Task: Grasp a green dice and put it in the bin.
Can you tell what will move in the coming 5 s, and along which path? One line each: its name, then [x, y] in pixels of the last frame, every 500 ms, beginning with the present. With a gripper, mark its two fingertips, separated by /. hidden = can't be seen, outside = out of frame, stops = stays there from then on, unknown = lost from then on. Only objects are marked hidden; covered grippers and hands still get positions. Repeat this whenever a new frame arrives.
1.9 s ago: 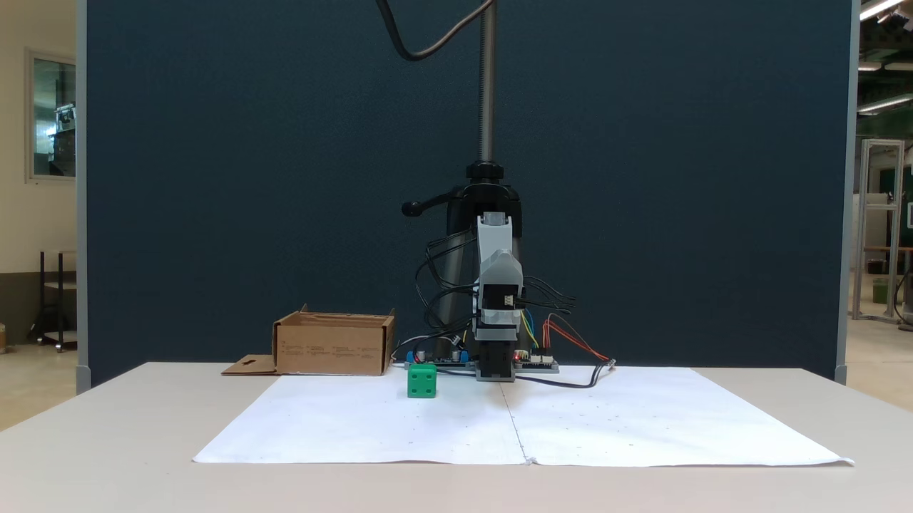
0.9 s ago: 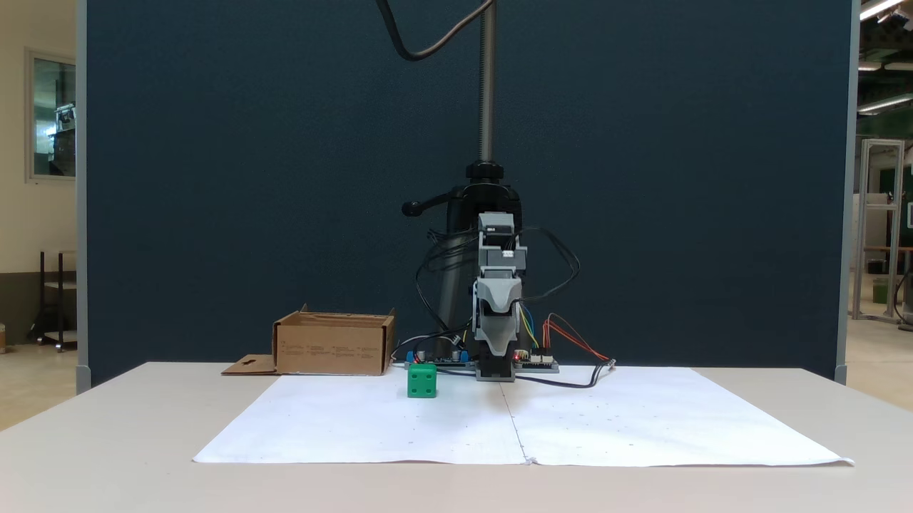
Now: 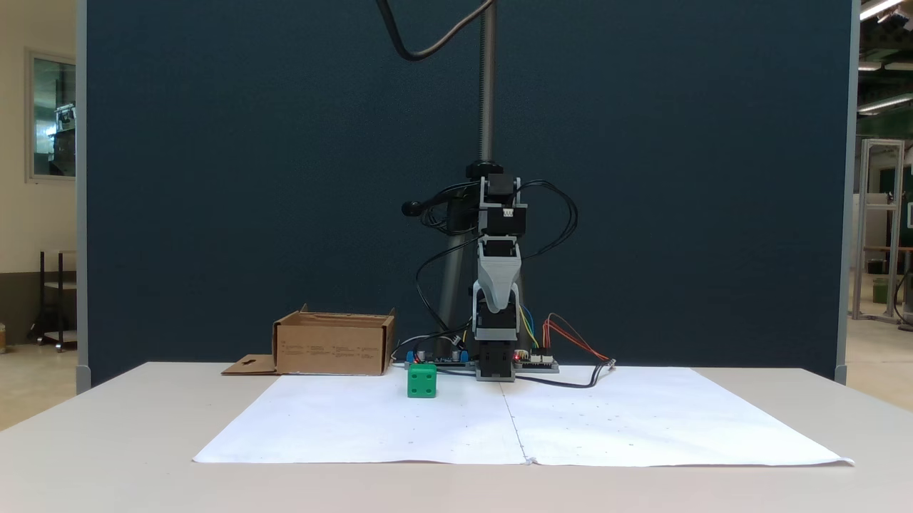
robot gripper: [501, 308]/[495, 311] [477, 301]/[477, 307] [454, 300]/[459, 305] [438, 309]/[443, 309] [425, 309]/[434, 311] [432, 332]/[438, 331] [429, 342]/[436, 343] [421, 353]/[429, 354] [422, 361]/[429, 361] [422, 367]/[429, 365] [414, 368]/[423, 366]

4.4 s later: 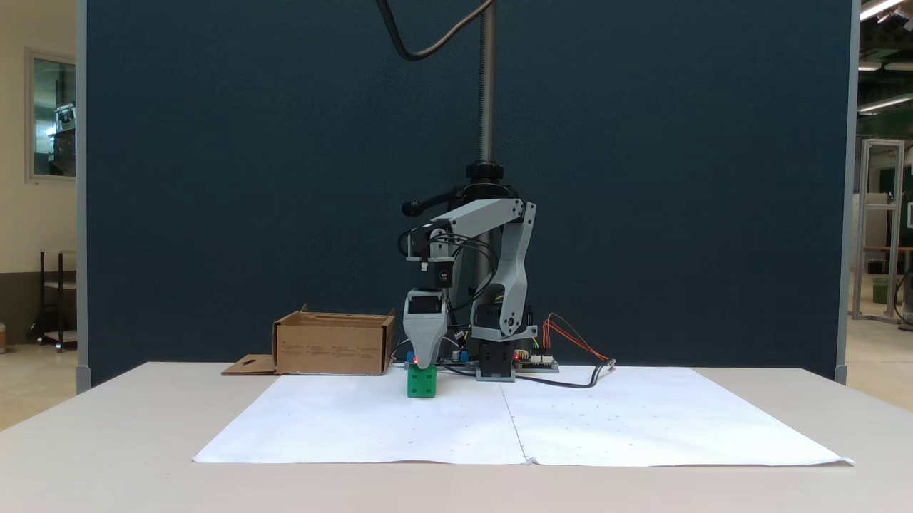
robot gripper: [424, 366]/[431, 365] [414, 368]/[422, 366] [417, 368]/[424, 366] [417, 370]/[425, 369] [420, 376]/[426, 373] [421, 379]/[427, 376] [420, 385]/[427, 382] [417, 388]/[425, 386] [416, 391]/[425, 387] stops

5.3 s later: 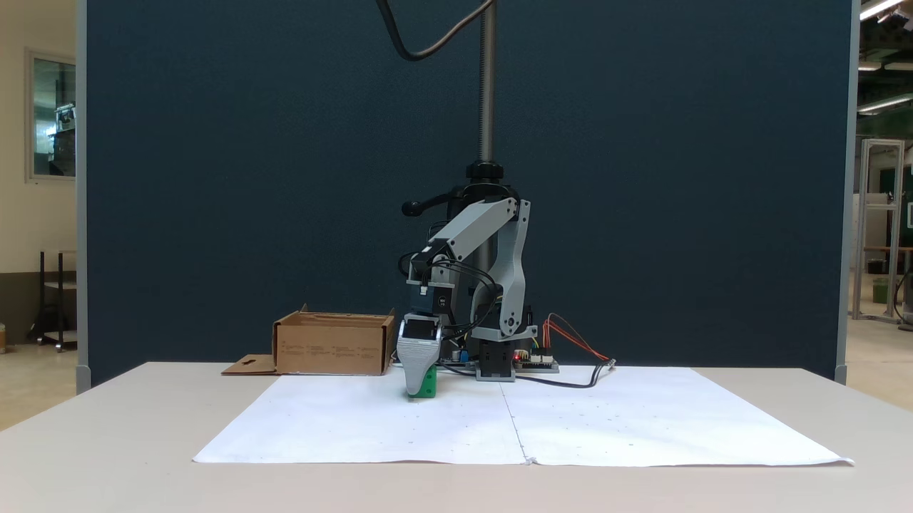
green dice: [422, 380] [422, 380] [408, 366] [358, 313] [317, 270] [328, 281] [335, 288] hidden hidden hidden hidden
robot gripper: [412, 393]/[422, 389] [413, 395]/[423, 389] [397, 379]/[412, 376] [338, 317]/[365, 329] [295, 269]/[325, 289] [310, 281]/[340, 298] [314, 288]/[349, 305] [291, 265]/[333, 297] [338, 226]/[369, 279] [447, 190]/[460, 261] [490, 182]/[492, 254]

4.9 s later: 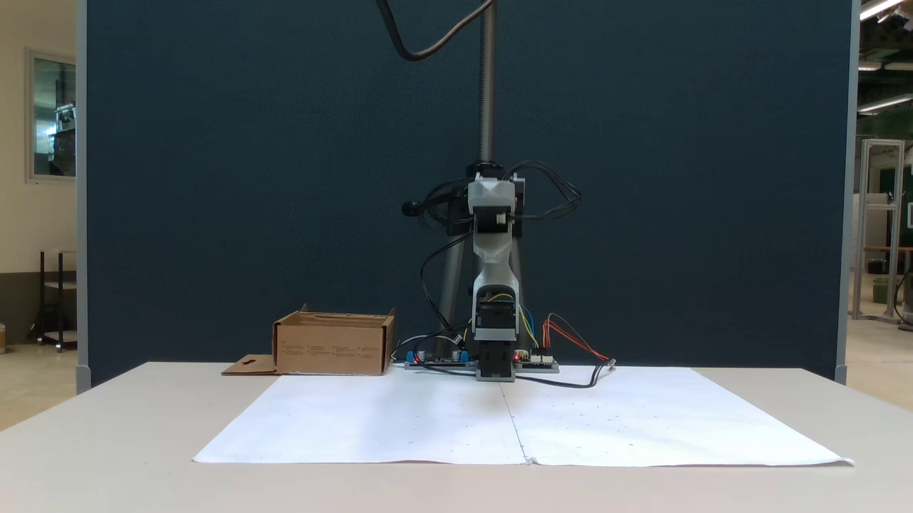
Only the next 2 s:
robot gripper: [489, 181]/[492, 252] [494, 190]/[494, 264] [494, 226]/[493, 295] [495, 238]/[493, 299] [495, 238]/[494, 297]

